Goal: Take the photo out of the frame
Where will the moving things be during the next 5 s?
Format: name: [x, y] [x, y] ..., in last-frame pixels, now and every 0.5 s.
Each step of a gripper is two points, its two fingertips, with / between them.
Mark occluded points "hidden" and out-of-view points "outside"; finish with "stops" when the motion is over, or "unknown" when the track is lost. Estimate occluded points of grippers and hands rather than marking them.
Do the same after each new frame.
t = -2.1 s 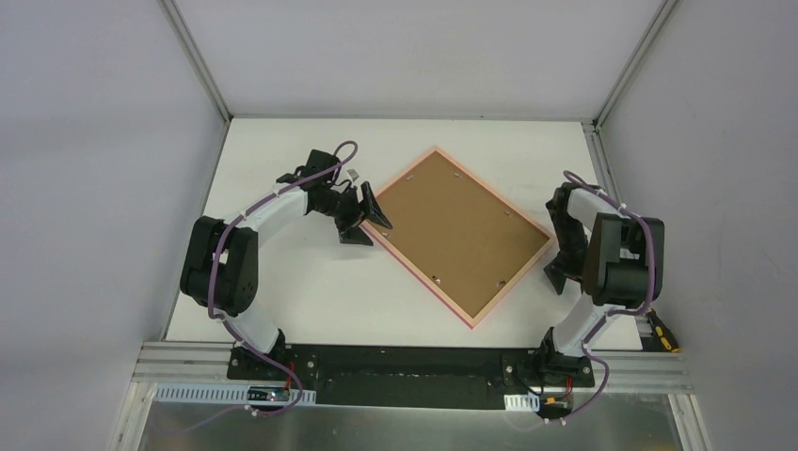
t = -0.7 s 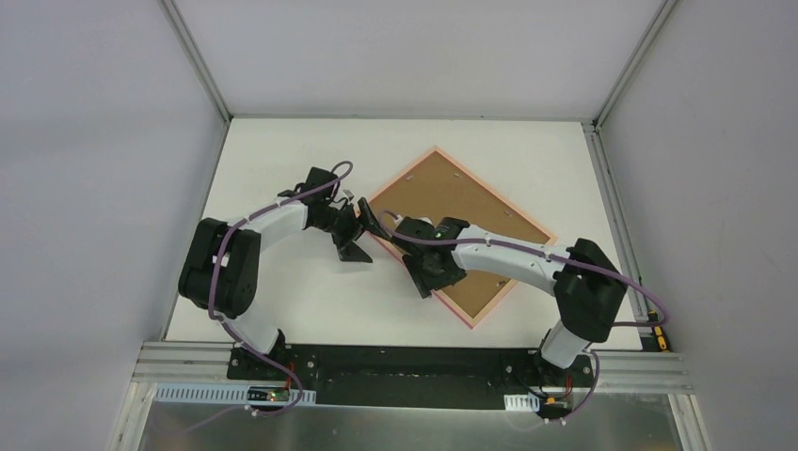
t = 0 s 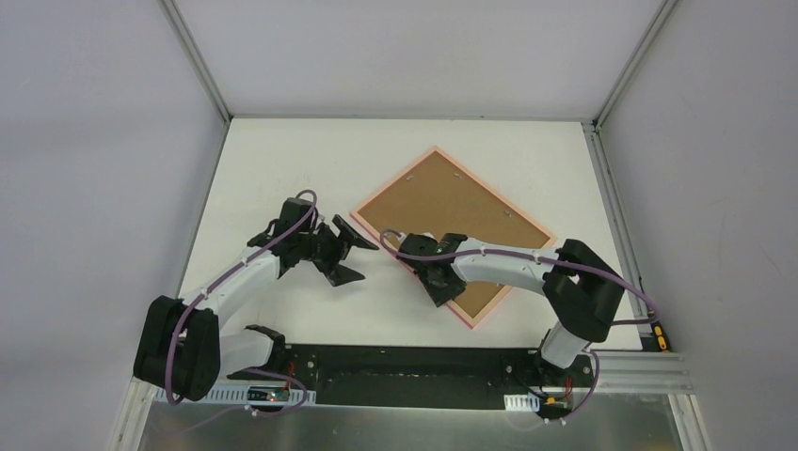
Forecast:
pink picture frame: [454, 230] [458, 233] [456, 236] [453, 237] [453, 235] [453, 234] [453, 233] [453, 233] [457, 226] [458, 208] [464, 188]
robot's left gripper: [364, 274]/[377, 247] [372, 262]/[381, 231] [392, 249]/[404, 222] [395, 234]/[402, 222] [392, 229]/[396, 224] [394, 229]/[398, 223] [395, 228]/[398, 221] [391, 232]/[397, 219] [325, 211]/[341, 187] [306, 210]/[327, 190] [308, 212]/[329, 192]
robot's right gripper: [443, 302]/[451, 297] [443, 298]/[443, 298] [438, 297]/[439, 296] [435, 296]/[436, 295] [409, 275]/[444, 259] [397, 261]/[426, 241] [405, 256]/[422, 241] [421, 249]/[425, 244] [428, 241]/[433, 236] [439, 178]/[447, 176] [485, 163]/[492, 167]

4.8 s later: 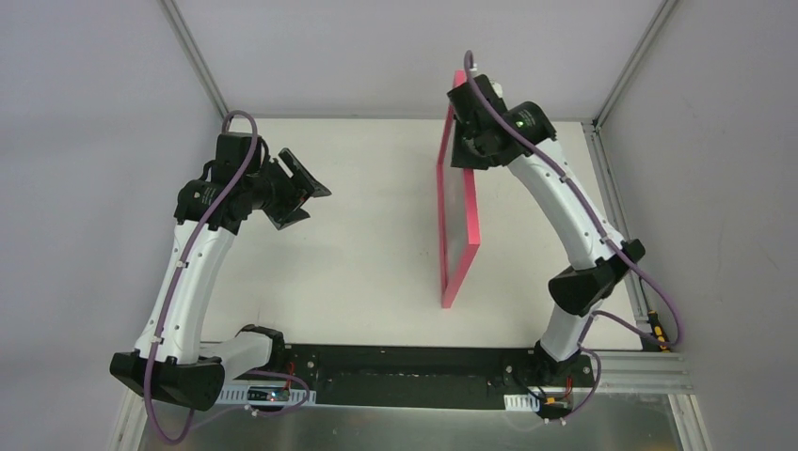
pink picture frame: [458, 194] [480, 180] [506, 174] [527, 174] [524, 183] [524, 183] [524, 183] [524, 184] [525, 182] [527, 168] [430, 208]
sunset photo: [456, 196] [480, 180] [506, 174] [527, 174] [524, 183] [524, 183] [524, 183] [524, 184] [525, 186] [525, 187] [516, 189]
robot's right gripper: [459, 162]/[467, 163] [507, 168]/[513, 173] [555, 175]/[559, 183] [560, 194]/[569, 208] [556, 212]/[576, 239] [551, 225]/[558, 237] [563, 200]/[568, 210] [546, 222]/[557, 241] [546, 231]/[551, 237] [559, 207]/[563, 214] [491, 232]/[499, 235]

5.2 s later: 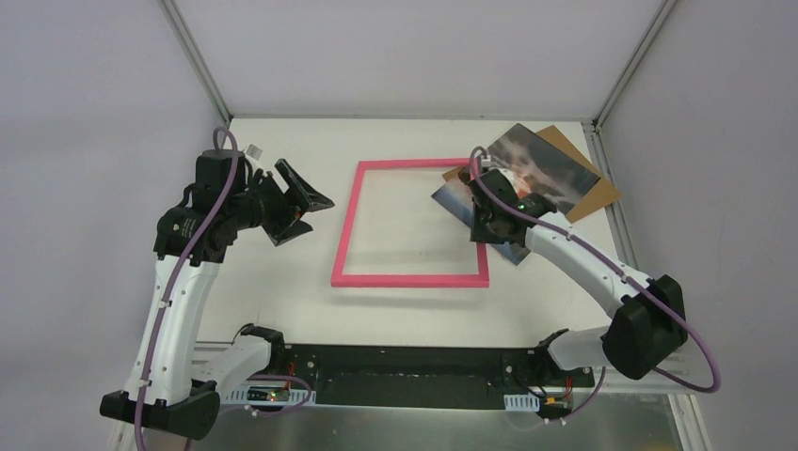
pink picture frame: [413, 221] [374, 210] [347, 201] [339, 198] stops
robot's left gripper: [311, 225]/[332, 202] [312, 233]/[332, 210] [313, 243]/[334, 219] [333, 238]/[356, 217] [396, 201]/[419, 188] [418, 191]/[437, 181] [425, 186]/[443, 178] [430, 193]/[447, 186] [434, 192]/[449, 185] stops
robot's right gripper: [476, 235]/[484, 236] [434, 232]/[441, 233] [401, 227]/[408, 227] [433, 217]/[459, 227] [508, 245]/[524, 261] [523, 250]/[532, 264] [525, 257]/[530, 269] [523, 262]/[526, 271] [521, 262]/[523, 269] stops

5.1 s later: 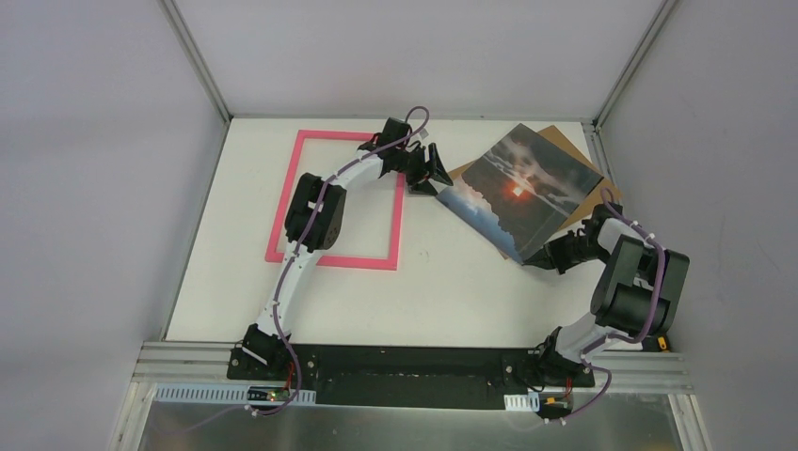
robot's right gripper: [525, 261]/[526, 262] [531, 252]/[531, 253] [526, 240]/[526, 242] [538, 242]/[541, 258] [530, 252]/[531, 262] [528, 250]/[528, 252] [530, 261]/[530, 261] [537, 249]/[537, 249] [531, 264]/[536, 282] [525, 255]/[527, 269] [515, 248]/[517, 260]

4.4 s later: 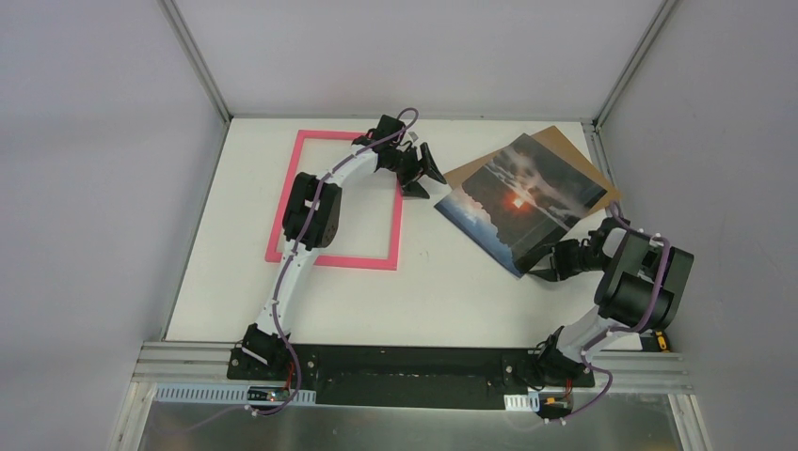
sunset photo: [521, 202] [519, 197] [516, 194] [523, 202] [533, 217] [561, 224] [574, 191] [561, 136] [535, 159] [528, 175] [530, 174]
robot's left gripper: [430, 195]/[446, 182] [431, 194]/[447, 180] [432, 194]/[447, 180] [430, 195]/[446, 182] [423, 202]/[440, 187] [410, 211]/[429, 196] [391, 225]/[411, 213] [367, 232]/[389, 221] [365, 235]/[388, 224] stops
robot's right gripper: [525, 256]/[528, 271] [515, 249]/[517, 262] [512, 252]/[512, 252] [528, 254]/[528, 254] [550, 253]/[550, 253] [580, 211]/[580, 211] [581, 133]/[581, 133] [581, 71]/[581, 71] [525, 207]/[525, 207] [527, 218]/[527, 218] [526, 223]/[538, 247]

